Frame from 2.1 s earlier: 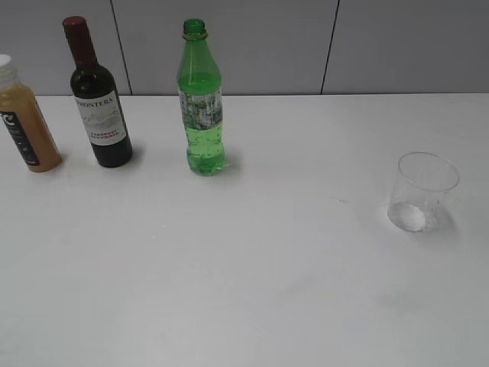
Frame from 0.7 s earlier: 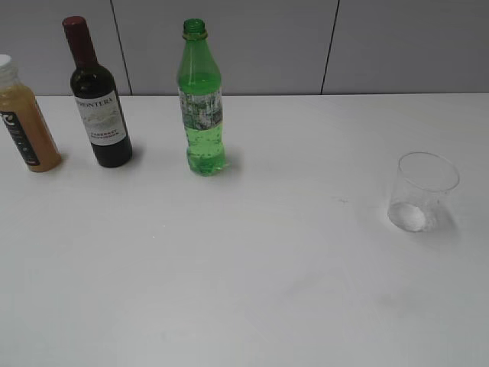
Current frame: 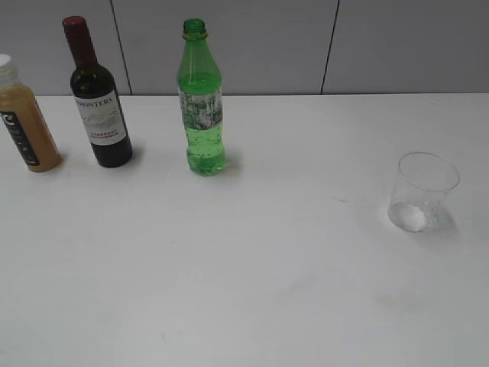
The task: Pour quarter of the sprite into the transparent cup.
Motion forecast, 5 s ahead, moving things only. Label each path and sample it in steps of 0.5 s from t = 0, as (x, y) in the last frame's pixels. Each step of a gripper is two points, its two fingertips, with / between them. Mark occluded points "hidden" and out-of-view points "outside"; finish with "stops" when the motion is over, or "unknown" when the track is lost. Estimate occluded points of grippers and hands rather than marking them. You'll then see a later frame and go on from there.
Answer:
robot's right gripper: outside outside outside outside outside (468, 163)/outside (420, 198)/(475, 192) (427, 212)/(482, 209) (418, 221)/(471, 220) (412, 228)/(462, 232) (401, 223)/(450, 227)

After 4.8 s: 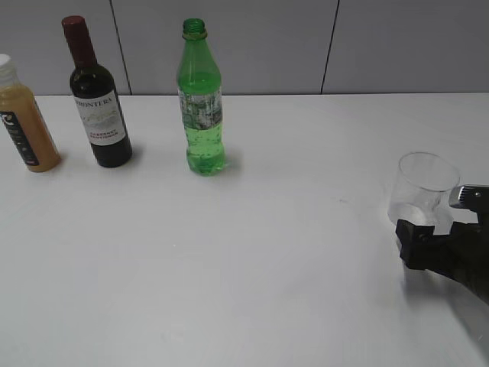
transparent plastic cup: (422, 192) (422, 192) (422, 192) (422, 192) (421, 184) (420, 177) (385, 174) (331, 192) (296, 187) (255, 194) (216, 201)
robot's right gripper: (405, 226)/(454, 230) (395, 222)/(443, 224) (388, 211)/(434, 213) (385, 202)/(430, 204) (384, 196)/(426, 198) (388, 193)/(423, 193) (345, 182)/(377, 172) (292, 225)/(312, 198) (257, 209)/(270, 177) (222, 227)/(233, 197) (197, 230)/(208, 199)

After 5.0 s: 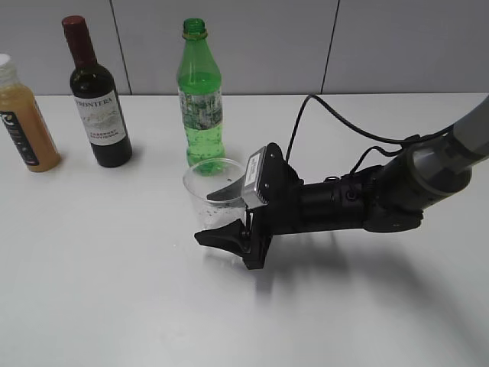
robot's right gripper: (197, 230)/(208, 199) (195, 238)/(205, 208) (193, 240)/(203, 201) (199, 232)/(210, 193) (212, 247)/(226, 206) (243, 237)/(262, 198) (320, 163)/(360, 140) (412, 104)/(464, 99) (411, 100)/(452, 103) (445, 101)/outside (476, 147)/outside

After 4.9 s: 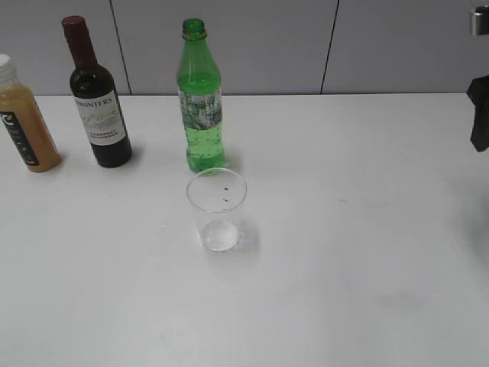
robot's left gripper: outside outside outside outside outside outside outside outside outside outside/(46, 23) (94, 61)/(135, 82)
robot's right gripper: (474, 142)/outside outside outside outside outside outside stops

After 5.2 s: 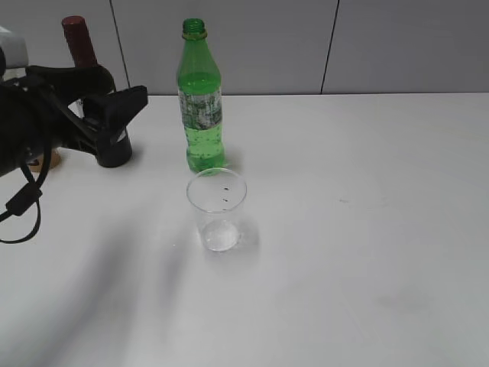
green Sprite bottle: (201, 101) (201, 101) (201, 101) (201, 101) (201, 101) (203, 100) (204, 99) (205, 98) (204, 98) (201, 101) (171, 99)
robot's left gripper: (100, 75)/(139, 94) (128, 98)/(160, 117) (142, 102)/(171, 124) (158, 104)/(186, 125) (177, 109)/(204, 129) (196, 109)/(222, 129) (208, 101)/(233, 121) (213, 105)/(237, 122) (216, 107)/(234, 120) (215, 108)/(233, 121) (179, 110)/(201, 123)

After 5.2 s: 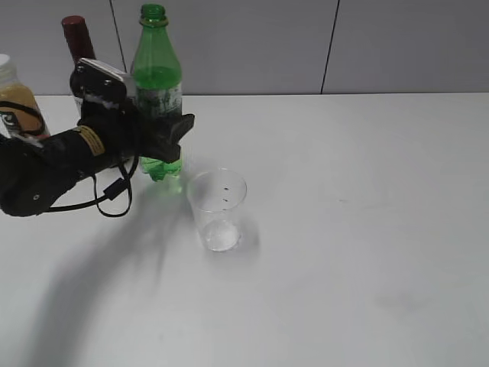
green Sprite bottle: (158, 98) (106, 117) (89, 126) (88, 134) (81, 140) (78, 141) (78, 142) (79, 142) (77, 134) (80, 140) (83, 143)
robot's left gripper: (164, 106)/(188, 119) (111, 124)/(140, 135) (91, 128)/(124, 143) (78, 128)/(111, 148) (68, 131)/(99, 154) (62, 125)/(92, 150) (65, 122)/(88, 152) (62, 121)/(82, 153) (60, 110)/(77, 142) (65, 117)/(79, 149) (74, 115)/(84, 147)

